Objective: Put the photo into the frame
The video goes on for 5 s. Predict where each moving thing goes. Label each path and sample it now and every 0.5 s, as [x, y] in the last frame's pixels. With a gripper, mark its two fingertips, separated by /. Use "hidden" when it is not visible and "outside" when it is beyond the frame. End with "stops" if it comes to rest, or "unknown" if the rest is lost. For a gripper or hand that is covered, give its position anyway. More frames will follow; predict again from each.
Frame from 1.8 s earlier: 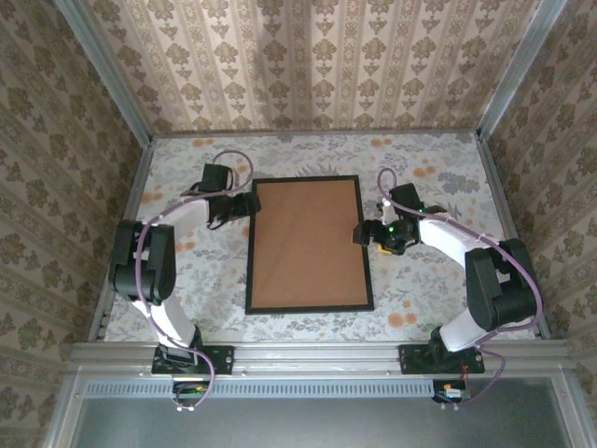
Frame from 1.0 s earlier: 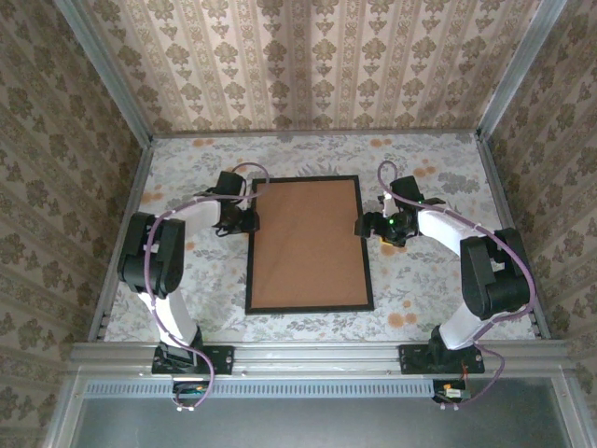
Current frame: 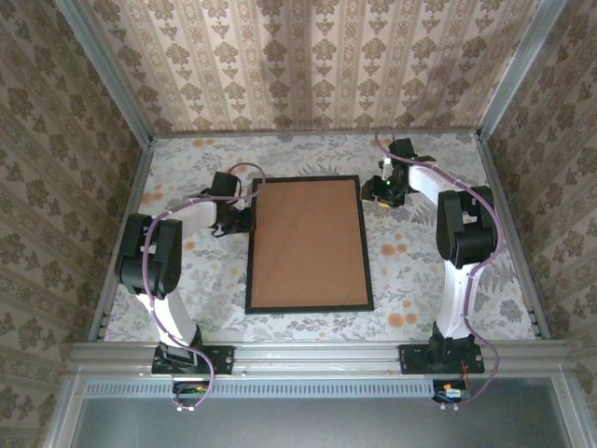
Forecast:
robot's right gripper: [364, 199]/[378, 203] [361, 200]/[371, 204] [357, 200]/[367, 204] [356, 200]/[366, 203] [354, 201]/[365, 202] [352, 202]/[363, 202] [347, 206]/[361, 204] [364, 224]/[377, 230] [359, 232]/[370, 236] [360, 238]/[368, 241] [359, 242]/[368, 244]

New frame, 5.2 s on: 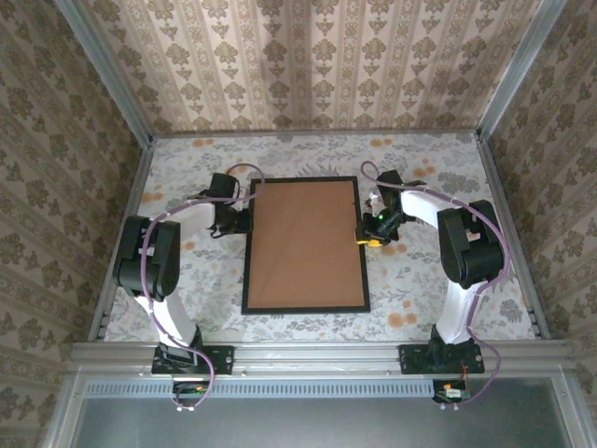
robot's right gripper: [358, 242]/[366, 244] [355, 244]/[365, 244] [355, 243]/[366, 241] [367, 258]/[380, 260] [365, 283]/[376, 284] [364, 284]/[375, 286] [361, 286]/[373, 287] [361, 286]/[377, 286] [360, 286]/[380, 284] [361, 285]/[380, 279] [361, 255]/[380, 257]

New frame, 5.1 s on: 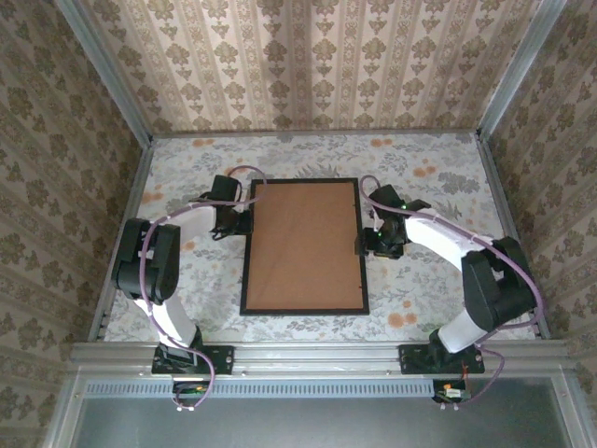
robot's left gripper: [249, 227]/[250, 227] [249, 227]/[250, 227] [249, 227]/[250, 227] [246, 228]/[256, 227] [235, 210]/[248, 209] [242, 210]/[250, 209] [246, 216]/[251, 215] [247, 216]/[254, 215] [247, 217]/[256, 216] [249, 216]/[259, 216] [249, 216]/[262, 218]
robot's right gripper: [360, 253]/[378, 255] [355, 233]/[367, 236] [356, 229]/[363, 231] stops

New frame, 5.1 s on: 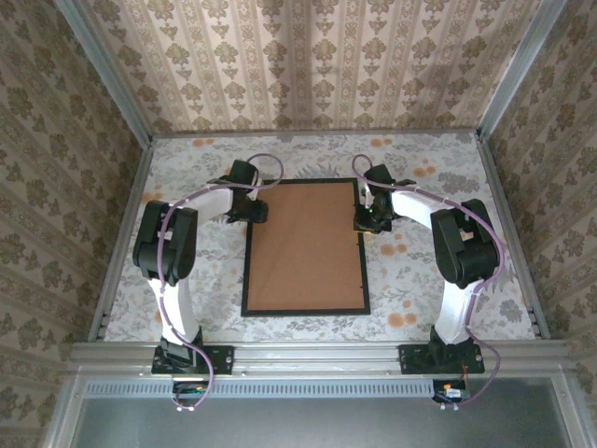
robot's left gripper: [250, 216]/[263, 218] [249, 216]/[265, 219] [248, 214]/[264, 215] [225, 219]/[241, 216] [234, 245]/[246, 241] [238, 251]/[247, 248] [240, 258]/[248, 256] [244, 257]/[252, 255] [248, 254]/[260, 252] stops

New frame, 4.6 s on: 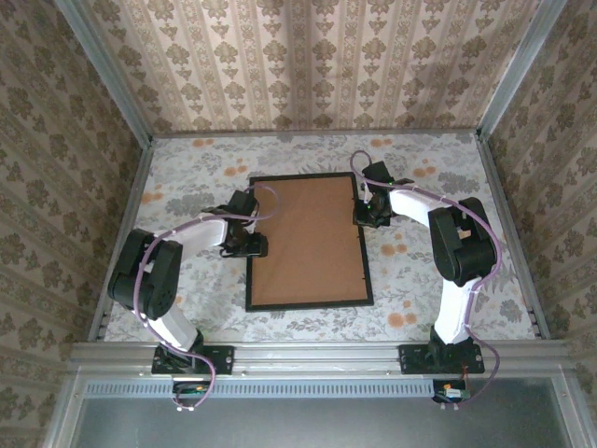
robot's left gripper: [249, 254]/[263, 254] [249, 254]/[264, 252] [248, 254]/[264, 255] [244, 247]/[262, 246] [235, 280]/[250, 276] [239, 288]/[251, 285] [242, 290]/[254, 286] [246, 289]/[260, 286] [246, 289]/[262, 287] stops

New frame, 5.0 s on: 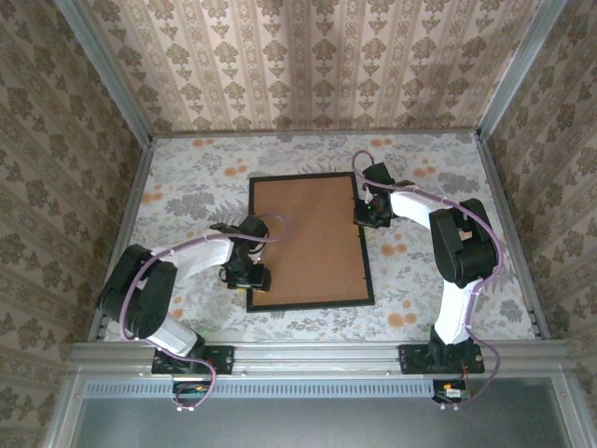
black picture frame with brown backing: [306, 241] [306, 241] [305, 241] [305, 241] [315, 238] [326, 235] [326, 237] [326, 239] [322, 244] [315, 248] [313, 248]
robot's left gripper: [246, 289]/[264, 290] [243, 284]/[261, 287] [235, 258]/[252, 256] [241, 255]/[256, 248] [252, 256]/[267, 251] [289, 273]/[304, 276] [244, 198]/[262, 195] [253, 207]/[270, 205] [244, 232]/[260, 229] [232, 258]/[250, 254] [233, 235]/[250, 233]
robot's right gripper: [357, 222]/[361, 223] [357, 222]/[361, 223] [353, 223]/[362, 225] [350, 214]/[371, 219] [343, 210]/[360, 216] [337, 182]/[356, 187] [380, 220]/[411, 229] [387, 240]/[413, 252] [383, 230]/[403, 240] [371, 219]/[391, 226] [371, 215]/[393, 222]

